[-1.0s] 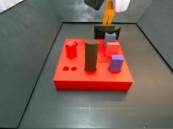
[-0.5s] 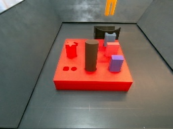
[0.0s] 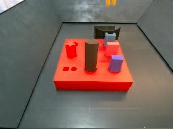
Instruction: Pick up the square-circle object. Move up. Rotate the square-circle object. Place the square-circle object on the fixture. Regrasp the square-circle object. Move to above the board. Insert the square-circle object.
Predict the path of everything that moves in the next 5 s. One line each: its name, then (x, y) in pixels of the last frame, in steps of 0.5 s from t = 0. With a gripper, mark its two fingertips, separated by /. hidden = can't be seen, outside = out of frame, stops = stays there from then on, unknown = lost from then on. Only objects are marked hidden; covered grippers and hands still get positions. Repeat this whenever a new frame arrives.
orange two-pronged square-circle object: (112, 0) hidden (87, 0) (74, 0) (74, 0) (77, 0) (72, 0) (69, 0) (69, 6) (69, 16) (69, 25)
gripper: outside outside outside outside outside outside outside outside outside (78, 5)/(73, 1) (75, 13)/(75, 8)

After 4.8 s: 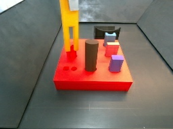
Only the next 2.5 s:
orange two-pronged square-circle object: (70, 22) (68, 30) (67, 38) (66, 46) (66, 52) (70, 56)
gripper: (77, 11)/(74, 7) (73, 22)/(74, 17) (72, 33)/(73, 27) (70, 42)/(72, 35) (69, 50)/(71, 43) (73, 59)/(75, 51)

